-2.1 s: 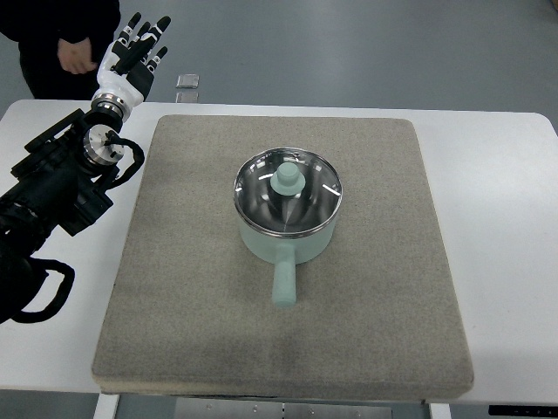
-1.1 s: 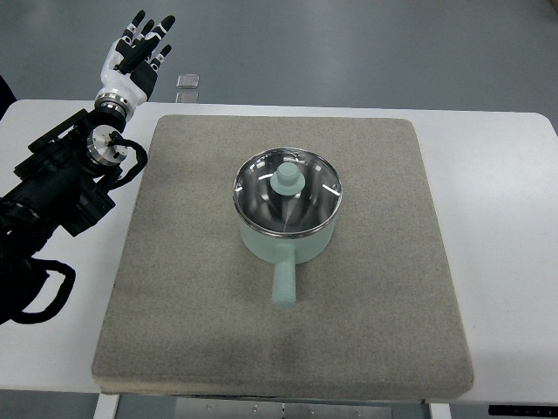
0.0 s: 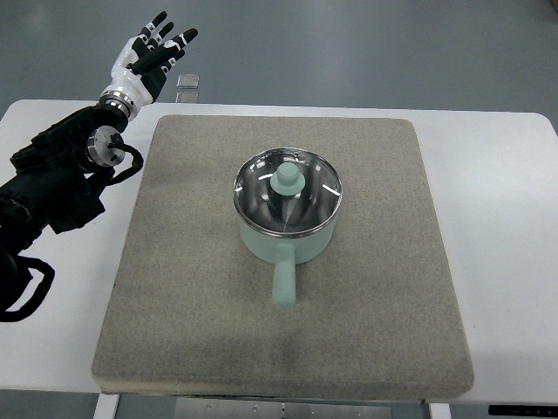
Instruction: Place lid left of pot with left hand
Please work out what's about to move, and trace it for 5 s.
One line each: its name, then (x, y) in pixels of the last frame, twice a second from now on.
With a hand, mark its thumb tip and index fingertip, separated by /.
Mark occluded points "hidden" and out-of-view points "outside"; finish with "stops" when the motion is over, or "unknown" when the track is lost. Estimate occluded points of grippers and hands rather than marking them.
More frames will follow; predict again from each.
black and white robot hand: (195, 31)/(165, 14) (256, 60)/(244, 0) (248, 131)/(293, 62) (251, 160)/(312, 104) (252, 169)/(327, 126) (245, 175)/(323, 144) (238, 181)/(318, 162) (244, 181)/(327, 164) (250, 183)/(332, 165) (252, 186)/(332, 166) (255, 183)/(335, 160)

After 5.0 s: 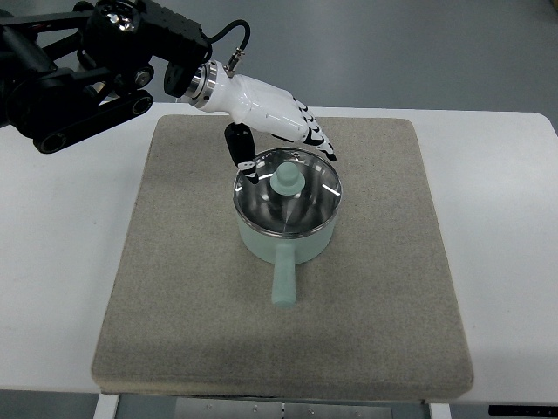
glass lid with mint green knob: (288, 192) (288, 192) (288, 192) (288, 192) (294, 193) (294, 193) (293, 190) (293, 188) (277, 173) (237, 140) (192, 141)
black and white robot hand: (255, 182)/(335, 160) (258, 184)/(332, 165) (261, 185)/(330, 170) (263, 187)/(327, 175) (276, 186)/(317, 180) (282, 185)/(309, 182) (282, 183)/(306, 179) (282, 181)/(306, 176) (267, 167)/(290, 161) (228, 134)/(248, 125) (182, 135)/(202, 126)

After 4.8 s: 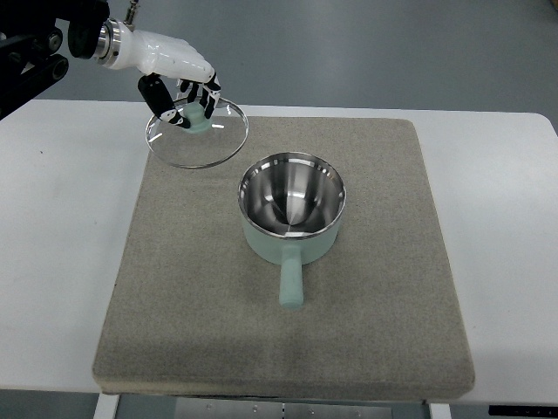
glass lid with mint green knob: (197, 132) (183, 156) (179, 173) (185, 180) (187, 184) stops
black and white robot hand: (187, 126)/(208, 117) (174, 149)/(193, 141) (170, 168)/(188, 160) (176, 176)/(193, 168) (177, 179)/(198, 169) (178, 172)/(212, 153) (188, 137)/(224, 100) (194, 83)/(212, 31) (184, 46)/(174, 0) (173, 58)/(150, 25) (171, 51)/(146, 31)

